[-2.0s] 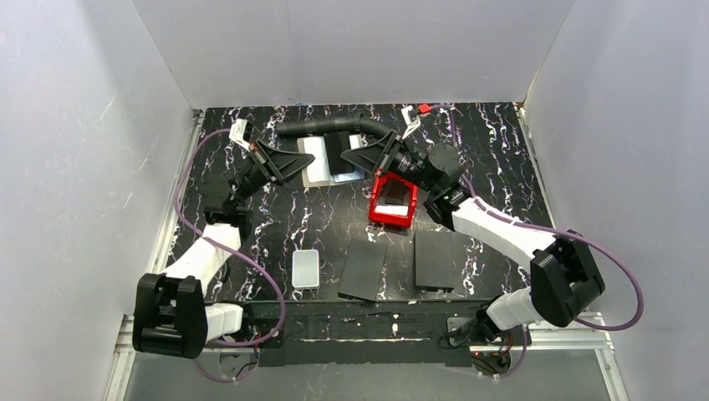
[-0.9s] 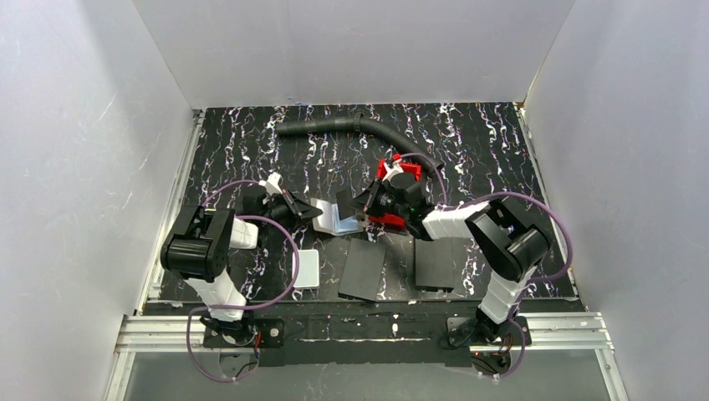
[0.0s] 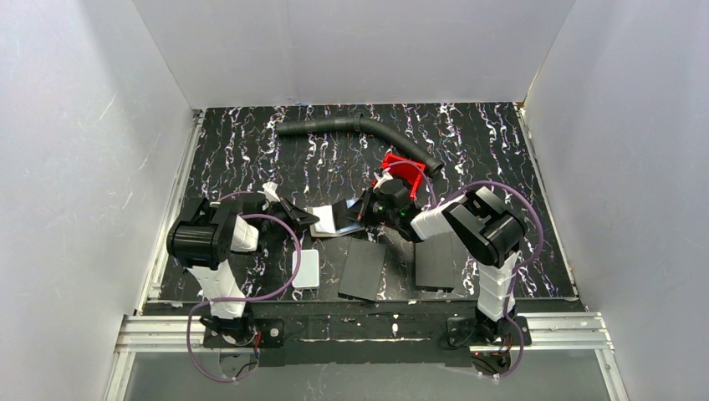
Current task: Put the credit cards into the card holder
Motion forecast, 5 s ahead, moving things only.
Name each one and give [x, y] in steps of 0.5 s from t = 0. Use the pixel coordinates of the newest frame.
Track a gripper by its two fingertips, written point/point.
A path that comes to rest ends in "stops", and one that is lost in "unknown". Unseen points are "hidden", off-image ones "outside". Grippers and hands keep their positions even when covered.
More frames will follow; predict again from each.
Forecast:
red plastic bin: [399, 184] [398, 182] [397, 181] [396, 180] [396, 179] [397, 178] [397, 176] [394, 173] [391, 170] stops

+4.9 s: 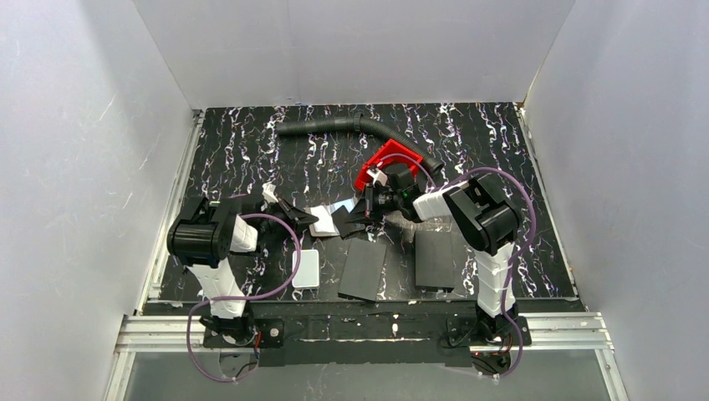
robot's right gripper: [345, 221]/[345, 221] [351, 222]/[351, 222] [353, 214]/[353, 214] [342, 213]/[342, 213] [349, 211]/[349, 211] [357, 220]/[357, 220] [359, 219]/[359, 219] [360, 222]/[360, 222] [362, 216]/[362, 216] [359, 223]/[359, 223] [361, 223]/[361, 223]

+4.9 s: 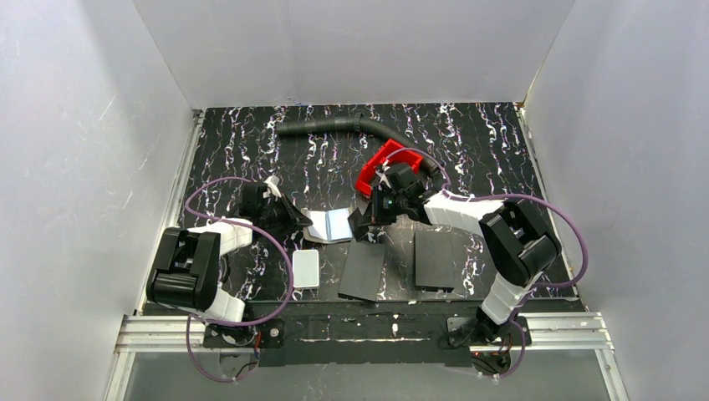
black credit card: [358, 224] [355, 225] [352, 228] [345, 236] [340, 235] [327, 233] [331, 235] [340, 231] [339, 227] [342, 229] [344, 230]
robot's left gripper: [312, 223]/[312, 223] [312, 223]/[312, 223] [312, 224]/[312, 224] [311, 224]/[321, 218] [313, 222]/[326, 212] [315, 220]/[326, 212] [316, 220]/[317, 220] stops
robot's right gripper: [360, 223]/[360, 223] [360, 223]/[360, 223] [352, 225]/[352, 225] [343, 232]/[343, 232] [336, 228]/[336, 228] [327, 231]/[327, 231] [335, 234]/[335, 234] [342, 230]/[342, 230] [340, 226]/[340, 226] [341, 227]/[341, 227] [347, 229]/[347, 229]

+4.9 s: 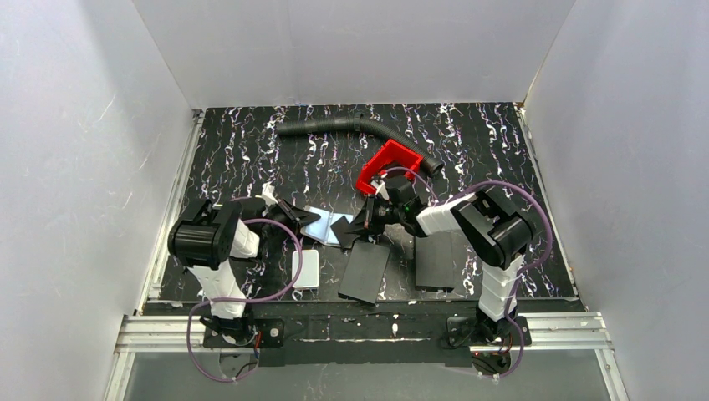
open card holder with blue sleeves: [328, 227] [328, 227] [327, 227] [327, 227] [327, 227] [326, 225] [326, 223] [326, 221] [326, 220] [325, 218] [324, 213]
black credit card: [345, 230] [343, 229] [338, 226] [338, 227] [335, 223] [331, 220] [327, 220] [329, 219] [330, 217] [330, 215] [329, 209]
robot's right gripper: [346, 230]/[346, 230] [344, 227]/[344, 227] [338, 224]/[338, 224] [339, 225]/[339, 225] [337, 222]/[337, 222] [331, 218]/[331, 218] [330, 219]/[330, 219] [330, 215]/[330, 215] [332, 216]/[332, 216] [332, 213]/[332, 213] [330, 208]/[330, 208]

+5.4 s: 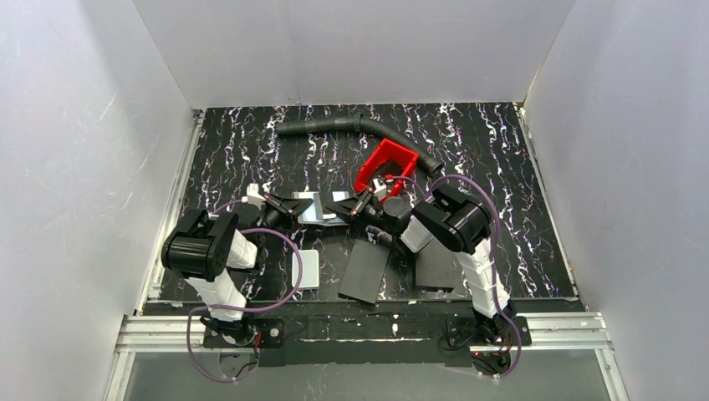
open card holder with blue sleeves: [322, 209] [323, 213] [323, 217] [326, 220] [328, 221] stops
black credit card: [328, 203] [327, 208] [326, 214] [326, 217] [325, 219] stops
robot's left gripper: [313, 202]/[313, 202] [316, 207]/[318, 203] [319, 214]/[319, 214] [318, 218]/[319, 218] [315, 222]/[318, 215] [311, 225]/[312, 223] stops
robot's right gripper: [327, 205]/[327, 205] [321, 206]/[321, 206] [321, 212]/[325, 217] [322, 215]/[329, 217] [325, 216]/[333, 216] [328, 216]/[337, 217] [330, 217]/[339, 217] [337, 218]/[339, 218] [334, 220]/[334, 220] [329, 220]/[329, 220] [326, 219]/[328, 219]

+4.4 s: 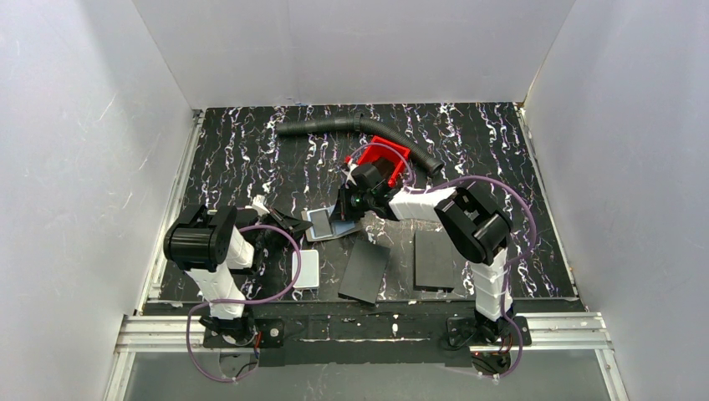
robot's right gripper: [329, 220]/[330, 220] [326, 219]/[327, 219] [331, 221]/[339, 220] [335, 222]/[344, 220] [343, 191]/[358, 186] [369, 169]/[387, 153] [370, 173]/[379, 160] [373, 180]/[378, 171] [373, 180]/[378, 168] [373, 177]/[377, 165] [373, 173]/[378, 161]

